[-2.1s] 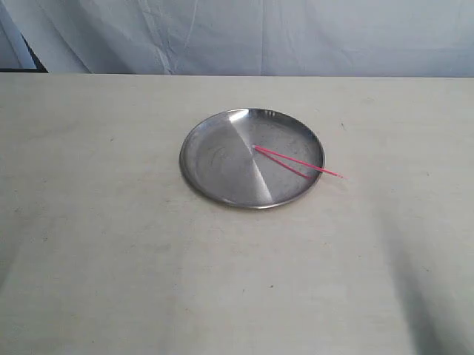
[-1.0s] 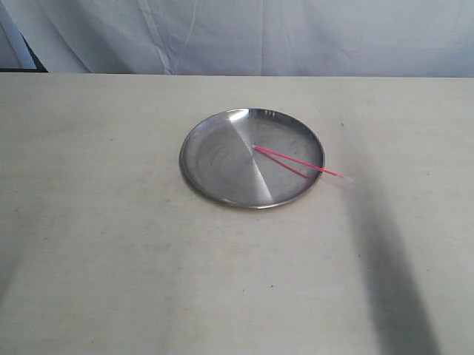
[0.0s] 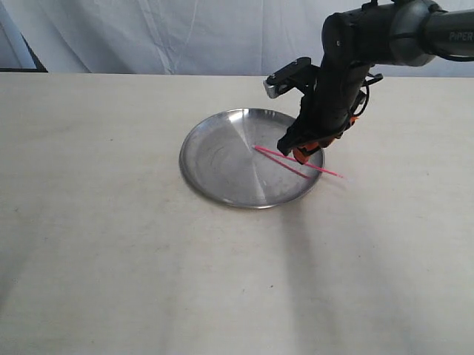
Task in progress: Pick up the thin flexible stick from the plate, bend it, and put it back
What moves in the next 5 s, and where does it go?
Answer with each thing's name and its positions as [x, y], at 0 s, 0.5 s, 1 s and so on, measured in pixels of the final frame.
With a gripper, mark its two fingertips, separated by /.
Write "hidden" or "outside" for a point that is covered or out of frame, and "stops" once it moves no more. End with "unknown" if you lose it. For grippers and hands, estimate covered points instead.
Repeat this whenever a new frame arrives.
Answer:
thin pink flexible stick: [300, 162] [300, 162] [300, 162] [298, 164] [288, 124] [287, 125] [293, 162] [248, 173] [209, 145] [157, 146] [120, 144]
robot's left gripper: outside outside outside outside outside outside outside outside [119, 78]/[119, 78] [150, 105]/[143, 66] [146, 97]/[147, 87]
robot's right gripper: [299, 161]/[323, 144] [299, 160]/[322, 142] [296, 180]/[318, 161] [303, 175]/[305, 174] [283, 130]/[285, 129] [263, 99]/[267, 97] [290, 187]/[293, 186] [240, 190]/[243, 189] [191, 170]/[194, 168] [152, 177]/[156, 176] [90, 174]/[94, 173]

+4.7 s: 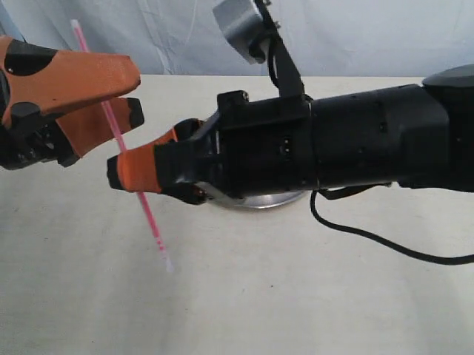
thin pink flexible stick: [123, 146] [117, 143] [112, 140] [106, 136] [106, 150] [106, 163] [107, 169] [105, 163] [103, 161] [111, 182] [113, 191]
robot's left gripper: [150, 107]/[144, 69] [146, 90]/[146, 89] [146, 92]/[146, 92] [143, 86]/[144, 86] [145, 99]/[146, 99] [148, 116]/[148, 116] [148, 120]/[149, 120] [148, 112]/[148, 111] [142, 104]/[143, 103] [142, 89]/[142, 74] [139, 71]/[139, 71]
robot's right gripper: [107, 172]/[111, 171] [88, 178]/[93, 177] [96, 188]/[101, 187] [108, 214]/[144, 196] [121, 210]/[124, 209] [95, 216]/[115, 209] [98, 203]/[120, 196] [72, 172]/[74, 172] [80, 174]/[82, 173] [75, 214]/[77, 213] [76, 212]/[78, 211]

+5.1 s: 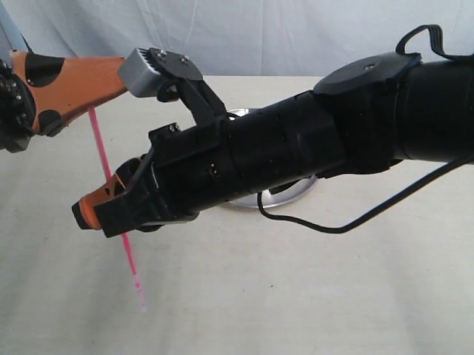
thin pink flexible stick: [113, 191] [119, 168] [136, 136] [158, 107] [181, 84] [173, 95] [159, 115] [139, 135] [138, 139] [202, 130] [256, 136]
robot's left gripper: [139, 73]/[139, 72] [129, 46]/[129, 45] [127, 1]/outside outside [172, 76]/[173, 75] [150, 37]/[151, 36] [144, 20]/[145, 19] [133, 21]/[134, 21] [141, 41]/[142, 40] [141, 28]/[158, 23] [136, 37]/[164, 33]
robot's right gripper: [76, 212]/[81, 209] [100, 252]/[135, 229] [130, 246]/[131, 244] [161, 153]/[163, 152] [182, 105]/[183, 104] [174, 128]/[175, 127] [184, 205]/[185, 204] [133, 254]/[134, 252] [123, 249]/[124, 246] [222, 204]/[223, 202] [279, 177]/[280, 176]

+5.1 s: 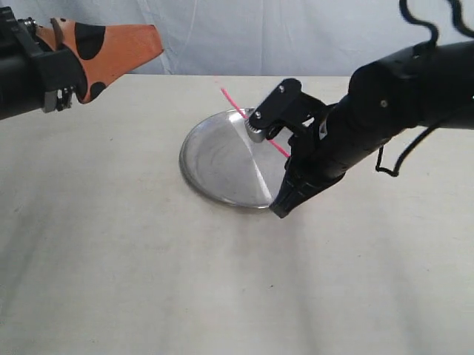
thin pink flexible stick: [267, 137] [261, 158] [249, 172] stops
robot's left gripper: [138, 40]/[166, 37] [140, 46]/[168, 43] [142, 46]/[163, 44] outside/[95, 0] outside outside outside outside outside outside outside
robot's right gripper: [288, 186]/[289, 185] [275, 179]/[276, 178] [261, 192]/[285, 175] [286, 108]/[287, 108] [381, 128]/[381, 128] [383, 163]/[383, 163] [387, 157]/[388, 157] outside outside stops

